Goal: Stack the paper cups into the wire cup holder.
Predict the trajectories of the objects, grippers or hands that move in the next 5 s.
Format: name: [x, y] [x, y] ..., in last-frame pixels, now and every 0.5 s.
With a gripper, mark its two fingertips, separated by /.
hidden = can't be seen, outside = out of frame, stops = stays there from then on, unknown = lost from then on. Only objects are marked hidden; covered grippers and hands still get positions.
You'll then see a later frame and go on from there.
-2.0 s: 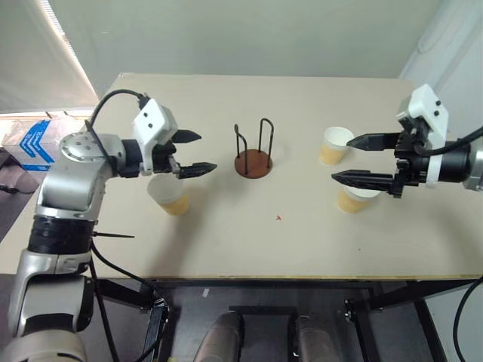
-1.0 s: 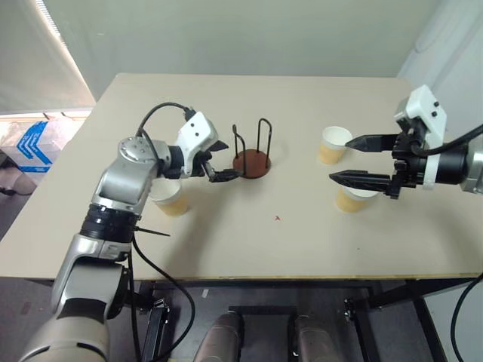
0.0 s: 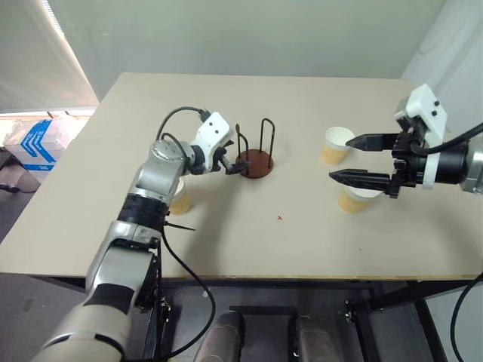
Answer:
wire cup holder with brown base: [254, 152] [254, 152] [258, 154] [284, 187] [298, 203] stops
left gripper: [234, 143]/[250, 164] [245, 140]/[261, 161] [258, 149]/[262, 152] [283, 183]/[286, 186] [296, 201]/[299, 204] [264, 211]/[265, 230] [261, 184]/[263, 215] [246, 149]/[251, 184] [241, 147]/[248, 183] [236, 148]/[244, 183] [233, 150]/[241, 184]
right gripper: [345, 144]/[328, 174] [346, 143]/[328, 173] [345, 146]/[328, 176] [377, 168]/[363, 204] [385, 172]/[371, 211] [371, 172]/[358, 212] [363, 153]/[350, 192] [349, 107]/[334, 142] [339, 123]/[330, 153] [335, 134]/[332, 158] [331, 146]/[329, 154]

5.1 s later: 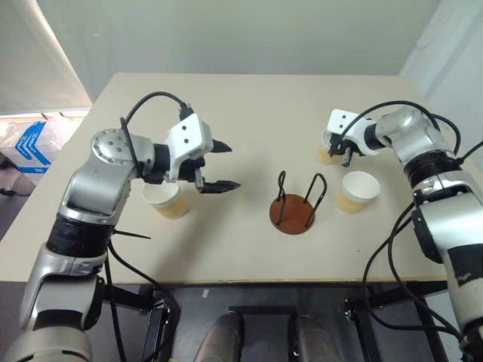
yellow and white paper cup: [334, 146] [331, 110] [313, 149] [303, 176] [291, 196] stops
yellow and white paper cup: [164, 196] [164, 196] [164, 196] [164, 196] [162, 196] [158, 197] [157, 197] [157, 197] [159, 196] [187, 176] [231, 156]
yellow and white paper cup: [358, 192] [353, 191] stops
left gripper: [232, 150]/[241, 185] [227, 152]/[234, 187] [229, 147]/[234, 183] [227, 146]/[232, 182] [213, 146]/[219, 183] [175, 158]/[180, 198] [153, 183]/[155, 222] [148, 186]/[149, 223] [158, 203]/[160, 211] [187, 188]/[190, 193] [228, 168]/[231, 173]
right gripper: [331, 149]/[328, 152] [337, 114]/[331, 124] [320, 153]/[317, 163] [311, 164]/[313, 183] [303, 151]/[310, 186] [302, 143]/[306, 179] [302, 149]/[308, 185] [304, 149]/[310, 186] [304, 149]/[310, 185] [310, 151]/[314, 186] [327, 149]/[326, 185]

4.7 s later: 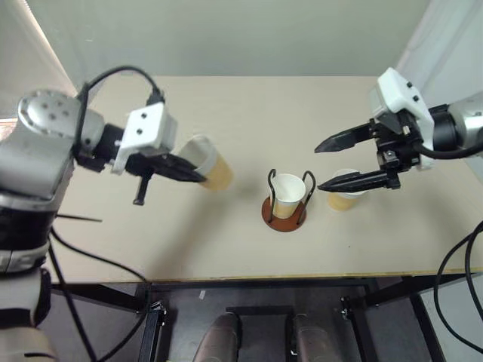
yellow and white paper cup: [287, 196] [291, 197] [294, 198] [302, 201] [302, 201] [302, 201] [302, 201] [302, 201] [295, 199] stops
yellow and white paper cup: [205, 162] [249, 152] [290, 147] [300, 158] [305, 172] [305, 188] [305, 195] [305, 195] [298, 193] [296, 192] [294, 193]
yellow and white paper cup: [347, 191] [351, 191] [355, 192] [365, 195] [365, 195] [365, 195] [365, 195] [365, 195] [358, 192] [355, 191] [340, 160]
left gripper: [204, 175]/[207, 180] [244, 163]/[247, 168] [281, 156]/[285, 161] [292, 167]/[294, 173] [296, 180]/[295, 186] [311, 177]/[290, 197] [302, 146]/[280, 181] [260, 138]/[253, 175] [227, 140]/[228, 177] [211, 142]/[216, 178] [210, 149]/[212, 184]
right gripper: [314, 152]/[317, 187] [336, 147]/[332, 184] [361, 140]/[351, 179] [361, 138]/[349, 179] [366, 140]/[353, 180] [367, 140]/[354, 180] [370, 142]/[355, 179] [374, 160]/[364, 192] [362, 173]/[358, 202] [353, 189]/[351, 204] [343, 165]/[338, 179]

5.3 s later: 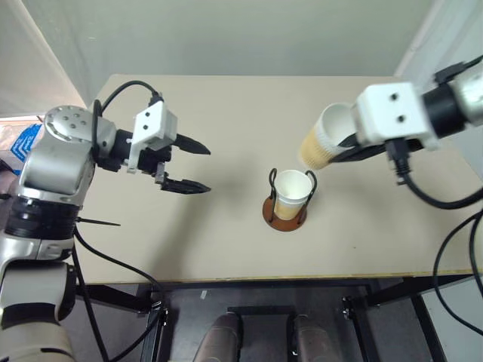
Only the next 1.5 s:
yellow and white paper cup: [330, 137] [309, 161] [301, 176] [294, 189]
right gripper: [337, 145]/[329, 161] [331, 146]/[322, 166] [340, 132]/[328, 159] [362, 124]/[343, 152]

